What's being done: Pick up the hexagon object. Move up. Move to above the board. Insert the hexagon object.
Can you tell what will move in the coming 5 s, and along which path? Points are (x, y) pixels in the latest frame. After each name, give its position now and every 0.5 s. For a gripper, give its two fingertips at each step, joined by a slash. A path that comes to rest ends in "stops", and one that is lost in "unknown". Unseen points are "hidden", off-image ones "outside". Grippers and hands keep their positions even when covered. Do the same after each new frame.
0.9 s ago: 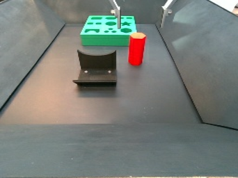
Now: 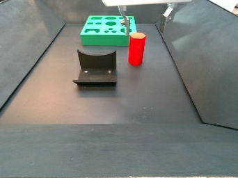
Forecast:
red hexagonal peg: (137, 49) (137, 49) (137, 49) (137, 49) (138, 49) (139, 49) (139, 49) (140, 39) (137, 24) (130, 10) (127, 2)
gripper: (129, 34)/(159, 32) (131, 36)/(157, 32) (131, 36)/(153, 32) (129, 42)/(150, 38) (132, 46)/(144, 43) (134, 45)/(143, 43) (134, 45)/(144, 43) (135, 36)/(144, 34) (132, 22)/(142, 20) outside outside

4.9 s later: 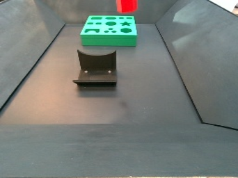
red hexagonal peg: (127, 2) hidden hidden hidden hidden (129, 1) (128, 3) (128, 9) (128, 13) (128, 15) (127, 17)
gripper: outside outside outside outside outside outside outside (123, 1)/(132, 2) (123, 7)/(132, 7) (123, 11)/(132, 11) (122, 13)/(131, 13)

